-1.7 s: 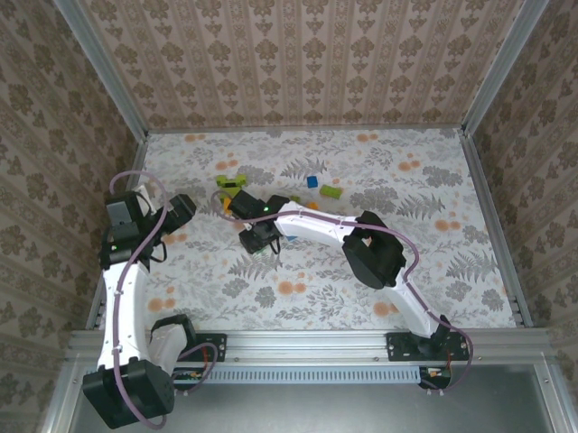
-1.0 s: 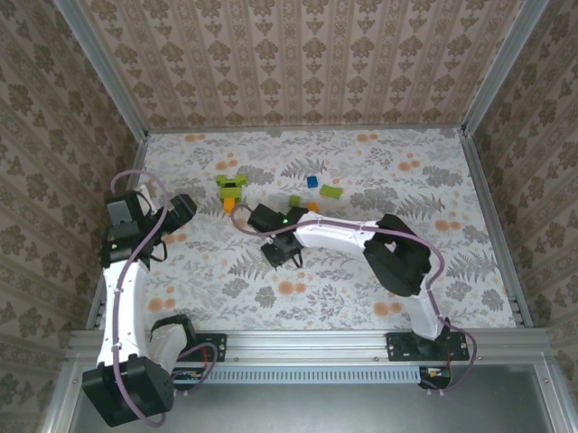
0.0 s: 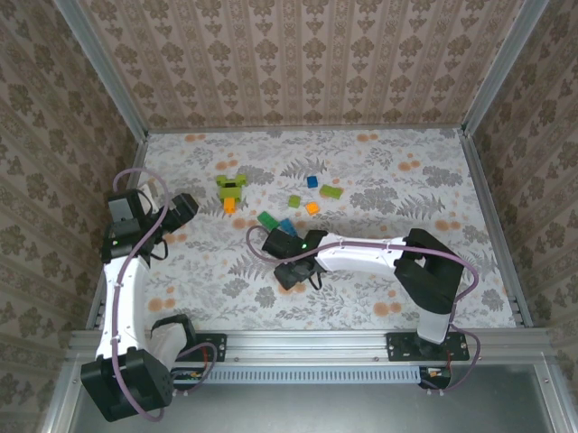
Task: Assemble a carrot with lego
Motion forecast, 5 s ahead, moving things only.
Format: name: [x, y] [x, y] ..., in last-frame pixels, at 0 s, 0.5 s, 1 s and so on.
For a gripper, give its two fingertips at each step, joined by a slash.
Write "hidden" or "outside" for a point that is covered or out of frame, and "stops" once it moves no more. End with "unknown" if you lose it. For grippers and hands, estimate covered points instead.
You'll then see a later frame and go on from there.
robot's right gripper: [286, 278]/[303, 267] [280, 235]/[297, 225] [283, 234]/[299, 224] [284, 231]/[295, 224] [294, 236]/[302, 231] [298, 265]/[305, 258] [296, 276]/[303, 270] [293, 275]/[300, 269] stops

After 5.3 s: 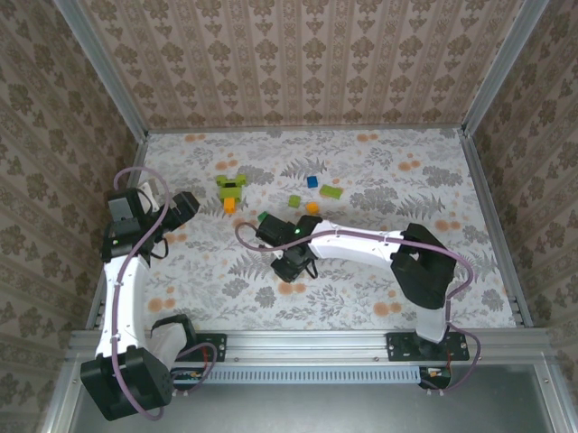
robot's right gripper: [286, 274]/[292, 267] [281, 276]/[293, 263] [275, 249]/[291, 235] [264, 226]/[280, 215] [262, 227]/[277, 217] [264, 226]/[273, 220] [275, 226]/[282, 221] [287, 254]/[294, 247] [285, 262]/[292, 255] [286, 267]/[293, 261] [286, 269]/[292, 262]

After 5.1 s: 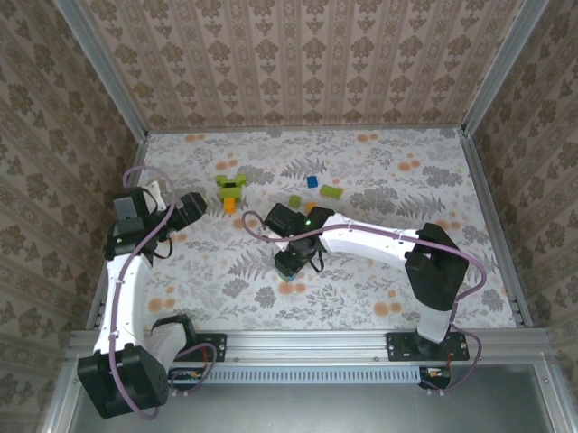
small green square brick: [286, 274] [286, 274] [286, 274] [286, 274] [286, 274] [286, 274] [300, 281] stops
long light blue brick: [286, 269] [286, 269] [286, 269] [286, 269] hidden hidden [299, 276] stops
robot's left gripper: [177, 216]/[201, 202] [177, 216]/[201, 202] [177, 216]/[201, 202] [178, 216]/[202, 202] [178, 216]/[202, 202] [178, 216]/[202, 202] [178, 216]/[202, 202] [179, 216]/[203, 202] [202, 213]/[227, 205] [226, 233]/[251, 237] [239, 240]/[263, 252]
robot's right gripper: [285, 269]/[292, 262] [283, 270]/[290, 263] [283, 271]/[289, 264] [283, 272]/[290, 265] [284, 274]/[290, 267] [284, 272]/[290, 266] [294, 275]/[300, 268] [296, 277]/[305, 267] [294, 260]/[309, 246] [306, 204]/[324, 194] [308, 210]/[325, 202]

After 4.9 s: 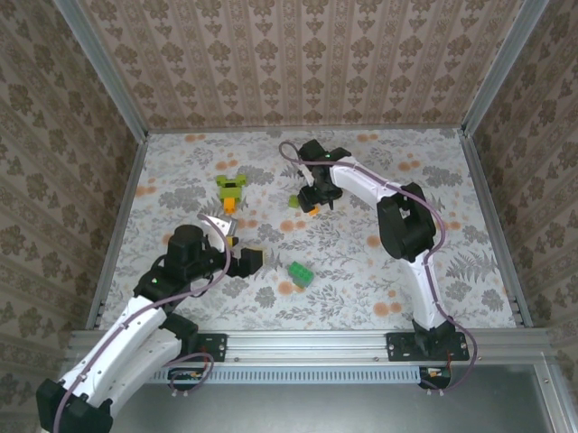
robot's right gripper: [308, 208]/[325, 200] [308, 210]/[321, 204] [310, 211]/[318, 208] [308, 233]/[316, 228] [300, 268]/[307, 261] [302, 270]/[308, 263] [300, 272]/[306, 264] [299, 275]/[305, 267] stops

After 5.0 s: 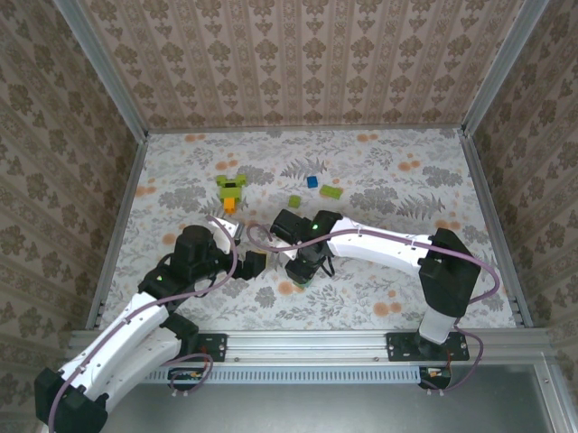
long green brick: [302, 275] [296, 269] stops
long lime green brick: [331, 191] [331, 191] [331, 191] [331, 191] [331, 191] hidden [331, 191] [331, 191] [333, 197] [335, 203] hidden
robot's right gripper: [299, 278]/[304, 271] [294, 267]/[300, 260] [294, 263]/[300, 256] [296, 266]/[306, 256] [293, 271]/[307, 256] [297, 231]/[315, 217] [325, 198]/[341, 185] [325, 196]/[339, 183] [328, 196]/[337, 187] [330, 201]/[336, 197] [318, 217]/[326, 211]

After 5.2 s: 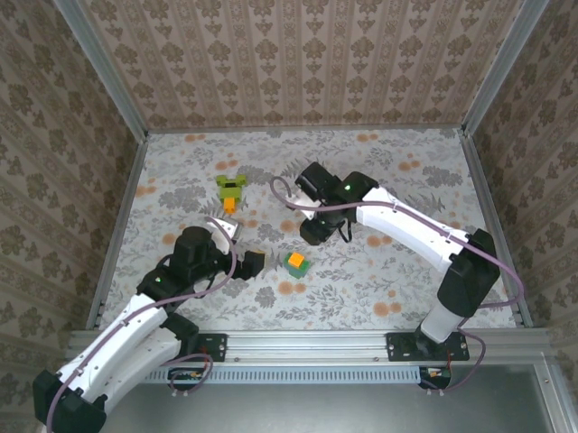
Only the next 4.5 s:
robot's right gripper: [310, 236]/[316, 229] [302, 253]/[308, 245] [298, 258]/[303, 250] [293, 258]/[299, 250] [293, 259]/[298, 251] [293, 260]/[298, 252] stops

